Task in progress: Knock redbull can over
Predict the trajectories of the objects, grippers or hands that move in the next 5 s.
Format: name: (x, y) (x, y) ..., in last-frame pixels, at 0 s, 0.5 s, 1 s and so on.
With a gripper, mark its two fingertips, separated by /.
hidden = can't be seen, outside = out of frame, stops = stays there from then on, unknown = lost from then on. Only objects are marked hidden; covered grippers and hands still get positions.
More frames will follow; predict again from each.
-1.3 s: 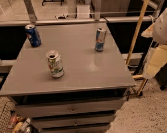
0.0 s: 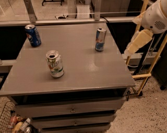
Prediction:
blue and silver Red Bull can: (101, 39) (101, 39) (101, 39) (101, 39) (101, 39) (101, 39) (100, 39) (100, 39) (98, 37) (94, 37) (91, 41)
robot gripper: (127, 54)/(133, 21) (120, 55)/(128, 25) (107, 55)/(116, 30) (102, 52)/(114, 31) (98, 49)/(113, 31) (94, 45)/(108, 30) (93, 41)/(102, 31) (93, 38)/(98, 31) (91, 38)/(94, 30) (88, 41)/(89, 32) (88, 46)/(86, 37)

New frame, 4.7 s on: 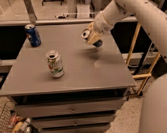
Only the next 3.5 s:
blue and silver Red Bull can: (92, 38) (91, 42) (90, 45) (88, 47) (88, 48) (87, 48) (87, 49) (84, 48)
robot gripper: (86, 43)/(87, 34) (88, 48)/(85, 39) (88, 51)/(83, 42) (86, 54)/(81, 45) (85, 55)/(81, 45) (85, 56)/(80, 46) (85, 57)/(79, 46) (90, 60)/(75, 40)

